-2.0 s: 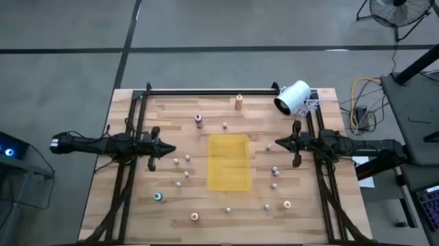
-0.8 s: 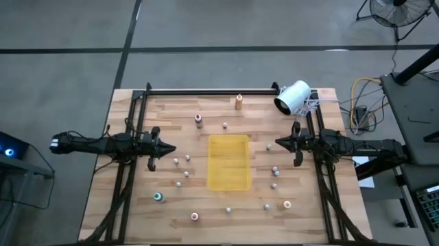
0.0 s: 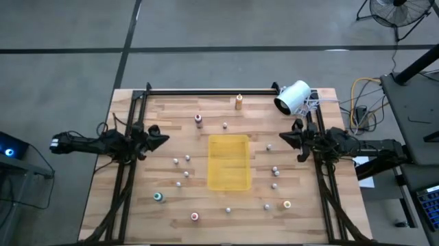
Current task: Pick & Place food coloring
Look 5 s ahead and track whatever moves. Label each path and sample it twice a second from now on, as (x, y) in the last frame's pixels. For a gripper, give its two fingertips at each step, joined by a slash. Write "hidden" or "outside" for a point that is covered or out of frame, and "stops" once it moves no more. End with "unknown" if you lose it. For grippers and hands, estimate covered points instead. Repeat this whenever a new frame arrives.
robot's left gripper: (170, 137)/(170, 137) (155, 123)/(155, 123) (159, 122)/(159, 122) (166, 123)/(166, 123) (170, 122)/(170, 122) (175, 123)/(175, 123) stops
robot's right gripper: (279, 134)/(279, 134) (299, 119)/(299, 119) (291, 116)/(291, 116) (284, 116)/(284, 116) (273, 123)/(273, 123) (264, 134)/(264, 134) (260, 144)/(258, 136) (262, 157)/(257, 146) (264, 156)/(261, 145) (269, 152)/(269, 141) (269, 147)/(271, 138)

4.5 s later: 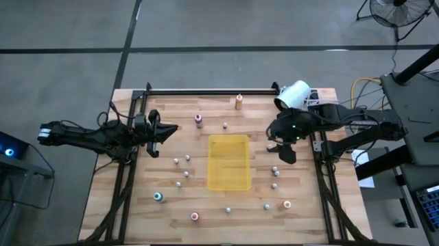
robot's right gripper: (269, 152)/(269, 141) (269, 147)/(271, 138) (270, 145)/(272, 137) (272, 150)/(274, 143) (270, 150)/(271, 142) (268, 152)/(269, 144) (267, 152)/(268, 144) (267, 150)/(268, 146) (268, 149)/(268, 147) (252, 139)/(252, 137) (244, 141)/(244, 139)

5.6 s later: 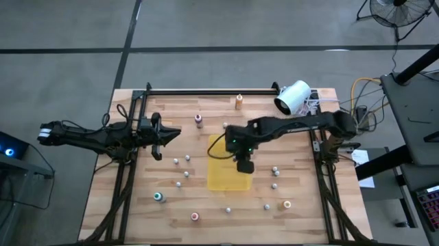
robot's right gripper: (236, 159)/(235, 157) (235, 165)/(235, 163) (234, 162)/(235, 161) (234, 163)/(234, 161) (234, 165)/(234, 161) (233, 166)/(234, 159) (237, 162)/(238, 154) (248, 160)/(249, 152) (268, 167)/(269, 159) (278, 168)/(280, 161) (273, 170)/(277, 164)

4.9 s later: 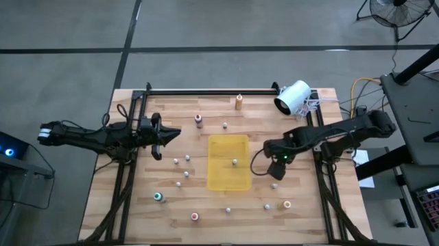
robot's right gripper: (274, 170)/(278, 163) (268, 169)/(271, 163) (269, 167)/(272, 162) (273, 167)/(276, 161) (267, 164)/(270, 157) (273, 159)/(275, 152) (276, 157)/(277, 150) stops

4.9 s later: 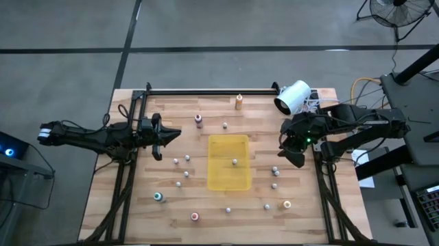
robot's right gripper: (279, 155)/(280, 149) (282, 151)/(285, 146) (282, 154)/(288, 153) (272, 161)/(278, 161) (272, 166)/(278, 165) (268, 169)/(274, 167) (269, 167)/(276, 164) (270, 168)/(275, 165) (272, 169)/(278, 166) stops

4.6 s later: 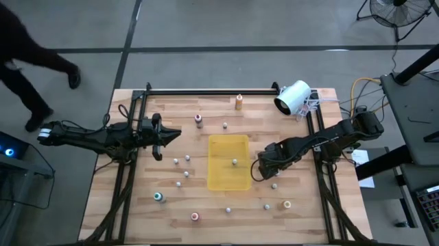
robot's right gripper: (272, 170)/(278, 167) (273, 170)/(277, 168) (274, 170)/(275, 169) (269, 166)/(271, 165) (257, 159)/(258, 157) (246, 160)/(247, 158) (244, 161)/(244, 159) stops

